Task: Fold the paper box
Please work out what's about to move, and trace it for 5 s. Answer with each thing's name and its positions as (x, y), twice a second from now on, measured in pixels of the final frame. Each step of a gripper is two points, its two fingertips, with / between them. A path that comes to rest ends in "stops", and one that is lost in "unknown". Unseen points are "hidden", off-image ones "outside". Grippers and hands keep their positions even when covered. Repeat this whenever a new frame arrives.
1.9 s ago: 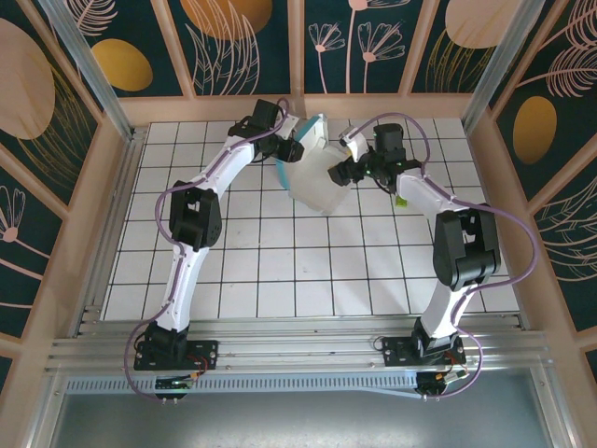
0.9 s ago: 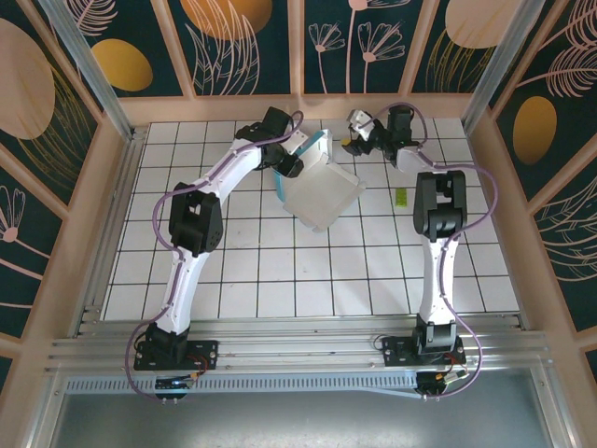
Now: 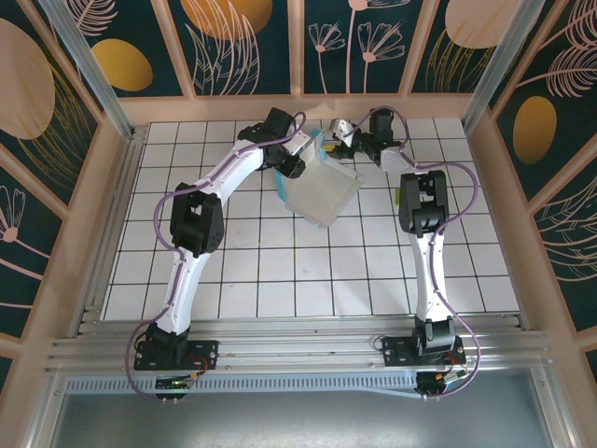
blue and white paper box: (316, 180) (316, 180) (316, 180) (314, 178) (314, 180) (315, 184) (325, 185) (345, 183) (357, 191) (345, 223) (340, 233)
robot's left gripper: (291, 165)/(299, 171) (291, 165)/(299, 171) (291, 165)/(298, 171) (287, 163)/(295, 169) (288, 164)/(296, 169) (290, 165)/(298, 171) (295, 164)/(303, 169) (293, 143)/(315, 154) (252, 140)/(280, 142) (221, 183)/(249, 182) (219, 196)/(246, 198)
robot's right gripper: (322, 147)/(327, 132) (312, 150)/(315, 140) (314, 144)/(315, 142) (308, 140)/(309, 138) (309, 142)/(310, 141) (312, 145)/(314, 143) (318, 151)/(319, 150) (325, 149)/(326, 148) (328, 155)/(328, 154) (307, 226)/(301, 220) (282, 218)/(282, 205)

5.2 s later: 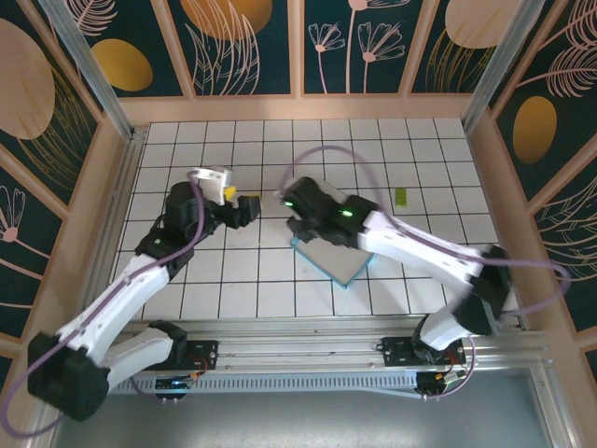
blue and white paper box: (340, 233) (340, 233) (342, 233) (343, 233) (341, 233) (326, 225) (307, 203) (295, 186) (296, 193) stops
robot's left gripper: (235, 189)/(258, 196) (281, 213)/(297, 221) (294, 222)/(309, 231) (297, 224)/(309, 231) (299, 228)/(305, 231) (286, 230)/(290, 231) (262, 213)/(268, 214) (258, 205)/(274, 205) (261, 216)/(278, 216) (257, 206)/(278, 205) (232, 175)/(252, 177)
robot's right gripper: (297, 222)/(308, 212) (352, 257)/(363, 265) (355, 257)/(366, 266) (353, 258)/(370, 271) (357, 263)/(369, 274) (351, 254)/(355, 256) (328, 211)/(332, 212) (314, 195)/(329, 198) (314, 208)/(330, 209) (311, 201)/(334, 203) (350, 183)/(370, 183)

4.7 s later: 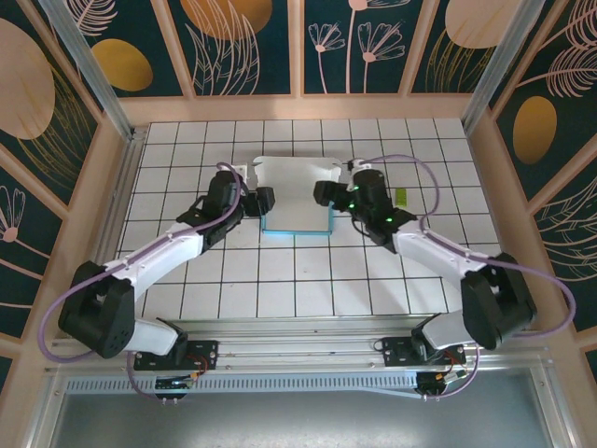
blue and white paper box: (298, 195) (298, 195) (298, 195) (296, 195) (295, 194) (295, 194) (295, 194) (295, 199) (295, 203) (288, 205) (288, 203)
robot's left gripper: (248, 193)/(269, 192) (228, 169)/(247, 172) (246, 164)/(264, 172) (251, 166)/(264, 172) (256, 172)/(260, 174) (257, 173)/(258, 173) (259, 173)/(261, 174) (260, 184)/(264, 184) (262, 191)/(265, 190) (263, 208)/(266, 207) (232, 180)/(248, 183)
robot's right gripper: (320, 186)/(345, 189) (343, 180)/(361, 178) (336, 175)/(347, 171) (332, 174)/(338, 171) (331, 176)/(335, 173) (329, 174)/(331, 173) (327, 177)/(329, 176) (330, 179)/(332, 178) (330, 187)/(332, 186) (322, 194)/(326, 194) (327, 197)/(330, 195)

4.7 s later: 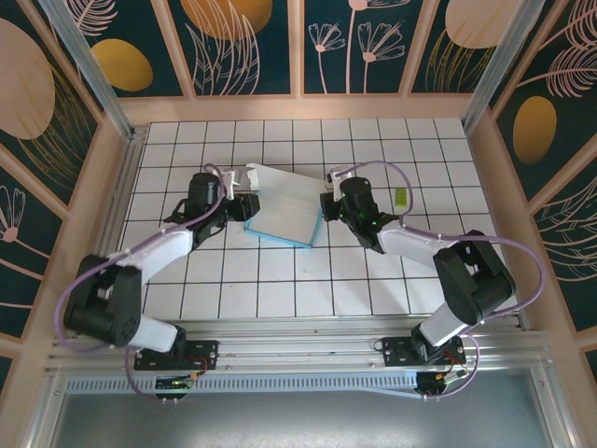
blue and white paper box: (285, 206) (290, 202) (295, 197) stops
green toy brick: (401, 197) hidden hidden (401, 197) (401, 197) (364, 189) (318, 180) hidden hidden (292, 212) (292, 212)
robot's left gripper: (251, 201)/(259, 201) (230, 174)/(250, 180) (231, 168)/(251, 175) (237, 170)/(263, 179) (242, 183)/(268, 195) (235, 184)/(264, 195) (201, 181)/(234, 179) (178, 179)/(213, 171) (184, 183)/(219, 179) (211, 177)/(240, 184) (229, 166)/(250, 183)
robot's right gripper: (324, 195)/(327, 194) (327, 194)/(329, 192) (334, 177)/(350, 163) (396, 164)/(425, 172) (391, 190)/(415, 196) (396, 196)/(405, 198) (358, 165)/(366, 165) (289, 212)/(294, 207) (284, 208)/(295, 197) (334, 193)/(355, 187) (331, 188)/(344, 183)

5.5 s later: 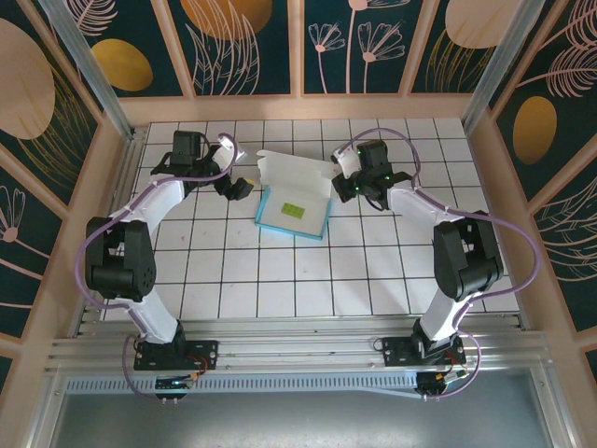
blue and white paper box: (296, 194) (295, 194) (294, 193) (294, 191) (297, 191) (299, 194) (301, 201) (297, 205) (291, 208) stops
robot's left gripper: (234, 160)/(252, 183) (246, 159)/(259, 179) (255, 165)/(257, 168) (258, 166)/(258, 166) (262, 168)/(263, 169) (267, 175)/(267, 175) (268, 184)/(269, 184) (269, 197)/(271, 197) (273, 212)/(275, 212) (239, 188)/(251, 188) (206, 166)/(218, 163)
robot's right gripper: (335, 182)/(336, 181) (334, 180)/(334, 180) (334, 180)/(334, 180) (332, 178)/(333, 178) (335, 175)/(335, 175) (337, 179)/(337, 179) (335, 183)/(336, 183) (335, 194)/(336, 194) (327, 204)/(327, 204) stops

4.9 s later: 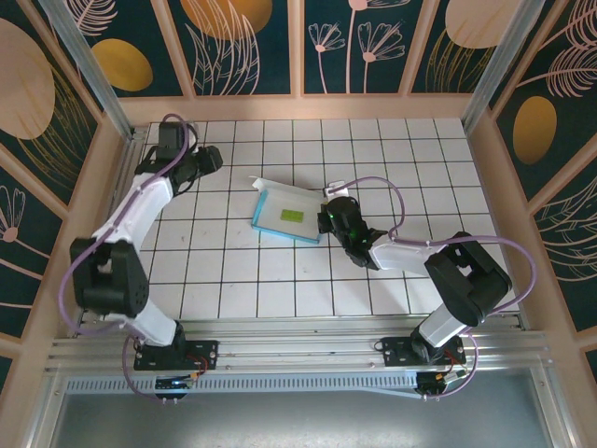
blue and white paper box: (289, 210) (289, 210) (289, 210) (289, 210) (289, 209) (291, 207) (292, 204) (292, 202) (293, 201) (294, 198) (304, 195)
green toy brick: (292, 216) (292, 216) (292, 216) (292, 216) (292, 216) (292, 216) (291, 216) (292, 216) (293, 215) (296, 213) (306, 211)
robot's left gripper: (204, 163)/(216, 158) (235, 187)/(240, 186) (253, 190)/(256, 188) (256, 190)/(258, 189) (256, 195)/(259, 194) (248, 193)/(252, 192) (237, 184)/(243, 183) (223, 207)/(232, 203) (224, 209)/(234, 205) (224, 212)/(236, 207) (225, 214)/(237, 209)
robot's right gripper: (327, 205)/(327, 205) (327, 205)/(327, 205) (327, 205)/(327, 204) (326, 205)/(326, 205) (324, 211)/(330, 209) (321, 213)/(339, 207) (327, 202)/(349, 198) (323, 229)/(338, 238) (319, 229)/(326, 234) (329, 223)/(329, 223) (336, 215)/(345, 216)

